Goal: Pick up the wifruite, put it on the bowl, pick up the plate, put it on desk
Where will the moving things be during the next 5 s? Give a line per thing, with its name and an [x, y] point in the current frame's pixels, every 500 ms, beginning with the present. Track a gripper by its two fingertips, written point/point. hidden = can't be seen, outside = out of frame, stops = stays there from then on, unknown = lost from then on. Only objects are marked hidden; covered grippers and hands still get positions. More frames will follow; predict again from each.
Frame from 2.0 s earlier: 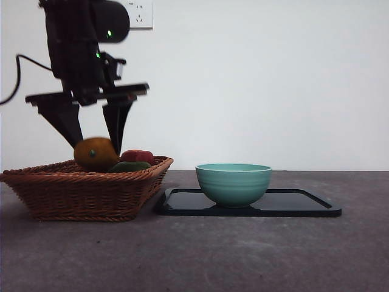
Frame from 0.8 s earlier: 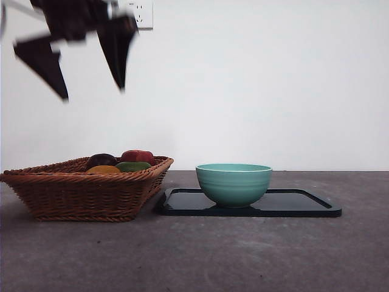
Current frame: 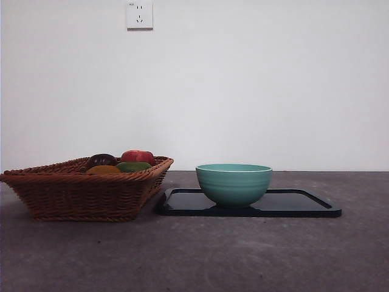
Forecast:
teal bowl: [234, 185] [234, 185] [234, 185] [234, 185] [235, 184] [241, 178] [258, 131] [257, 208] [253, 227] [246, 230] [246, 230]
right gripper: outside outside outside [251, 72]/[301, 94] [242, 151]/[283, 162] [265, 161]/[276, 164] [292, 115]/[297, 116] [294, 187]/[300, 188] [290, 202]/[301, 204] [277, 170]/[312, 176] outside

